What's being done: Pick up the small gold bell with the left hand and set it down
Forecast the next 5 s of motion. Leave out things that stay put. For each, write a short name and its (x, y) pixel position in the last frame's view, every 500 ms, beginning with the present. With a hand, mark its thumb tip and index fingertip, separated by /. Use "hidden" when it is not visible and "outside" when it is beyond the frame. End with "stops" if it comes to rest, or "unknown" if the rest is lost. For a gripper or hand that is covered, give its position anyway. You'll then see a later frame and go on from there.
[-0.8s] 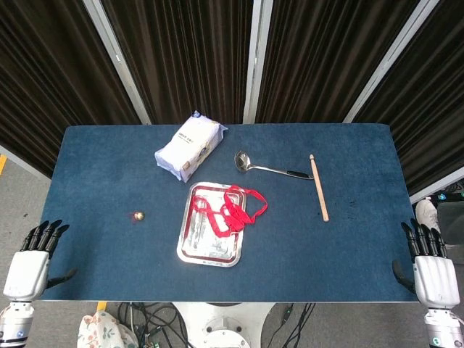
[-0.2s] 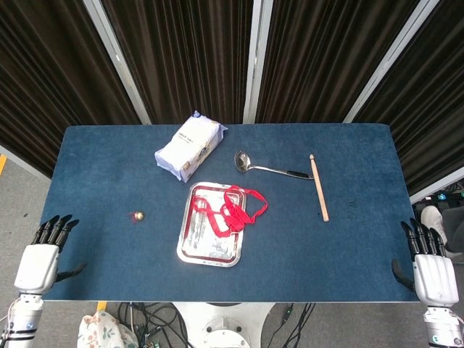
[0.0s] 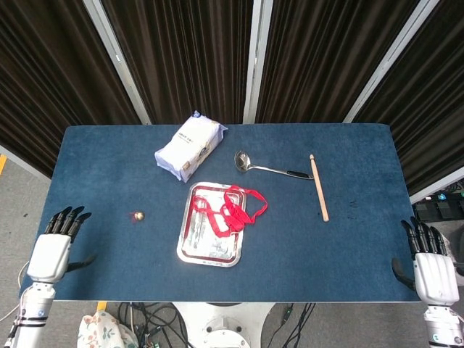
small gold bell: (138, 216) (138, 216) (138, 216) (138, 216) (138, 216) (138, 216) (138, 216) (139, 216) (140, 215) (140, 214) (119, 198)
left robot hand: (96, 256)/(91, 213) (127, 237)/(125, 197) (135, 228)/(133, 196) (136, 223)/(135, 199) (137, 220)/(136, 202) (140, 219)/(139, 206) (139, 217)/(139, 209) (139, 216)/(138, 210) (138, 215)/(137, 211) (138, 213)/(137, 210) (117, 199)/(116, 196)

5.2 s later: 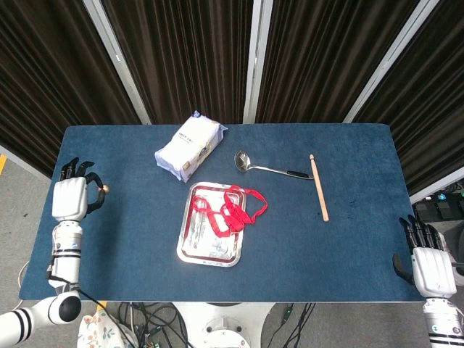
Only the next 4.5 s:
small gold bell: (104, 189) (130, 207) (135, 204) (138, 208) (138, 211) (146, 213) (139, 212) stops
left robot hand: (103, 191)/(102, 187) (128, 208)/(126, 204) (133, 205)/(132, 202) (136, 209)/(136, 205) (136, 211)/(135, 208) (142, 214)/(140, 211) (135, 212)/(134, 209) (136, 214)/(134, 210) (135, 214)/(133, 210) (135, 214)/(137, 196)

